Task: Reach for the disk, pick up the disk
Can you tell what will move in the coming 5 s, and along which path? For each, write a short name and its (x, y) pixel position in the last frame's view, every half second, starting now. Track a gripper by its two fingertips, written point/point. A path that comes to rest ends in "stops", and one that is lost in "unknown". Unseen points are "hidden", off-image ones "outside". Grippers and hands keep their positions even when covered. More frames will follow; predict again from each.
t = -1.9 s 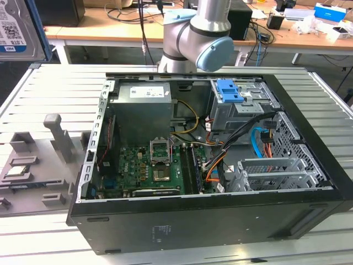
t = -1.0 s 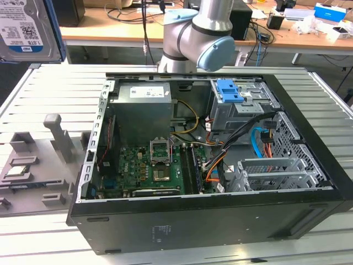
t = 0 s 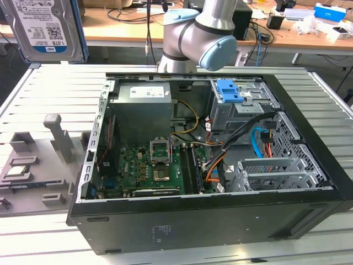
hard disk in blue caddy: (44, 19) (57, 19) (70, 19) (82, 19) (92, 19) (102, 19) (118, 19) (138, 19) (155, 19) (167, 19) (180, 19)

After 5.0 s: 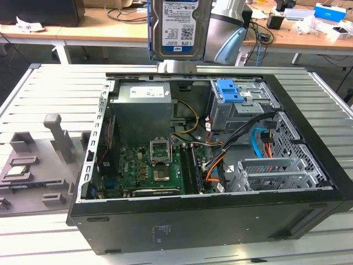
hard disk in blue caddy: (180, 19) (193, 19) (206, 19) (219, 19) (219, 20) (219, 23) (219, 25) (218, 28) (218, 30) (217, 32) (217, 34)
black two-finger gripper: outside outside outside (213, 2)/(211, 1) (213, 2)/(211, 2) (212, 6)/(210, 4) (212, 9)/(210, 7) (211, 12)/(210, 9) (211, 15)/(209, 12) (210, 17)/(209, 14) (210, 19)/(208, 16)

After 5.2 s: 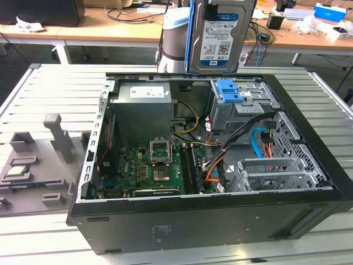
hard disk in blue caddy: (217, 34) (217, 35) (219, 38) (220, 40) (222, 43) (224, 47) (226, 51) (228, 56) (229, 60) (232, 65) (235, 71)
black two-finger gripper: (210, 20)/(208, 17) (210, 21)/(208, 18) (210, 24)/(209, 21) (211, 27)/(209, 23) (212, 29)/(210, 25) (214, 34)/(212, 30) (215, 38)/(213, 34) (217, 43)/(215, 38) (219, 47)/(217, 42) (221, 53)/(219, 47) (224, 59)/(222, 53)

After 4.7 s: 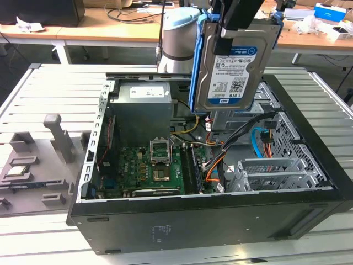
hard disk in blue caddy: (233, 67) (237, 74) (240, 82) (243, 88) (246, 95) (250, 101) (253, 106) (257, 108) (261, 110) (266, 112) (270, 114)
black two-finger gripper: (222, 55)/(220, 49) (226, 63)/(223, 56) (229, 70)/(226, 63) (232, 77)/(229, 70) (235, 85)/(232, 77) (238, 92)/(234, 83) (241, 97)/(238, 88) (246, 100)/(243, 91) (251, 102)/(247, 93) (256, 105)/(252, 95) (261, 107)/(256, 98)

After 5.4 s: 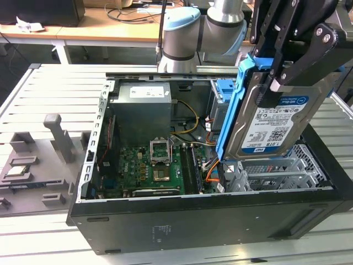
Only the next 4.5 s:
hard disk in blue caddy: (275, 114) (281, 113) (286, 112) (291, 111) (291, 114) (291, 117) (291, 120) (291, 122) stops
black two-finger gripper: (267, 107)/(262, 97) (274, 106)/(268, 96) (279, 105)/(274, 95) (285, 103)/(279, 94) (285, 107)/(279, 97) (286, 110)/(280, 101) (286, 114)/(280, 104) (287, 116)/(281, 107) stops

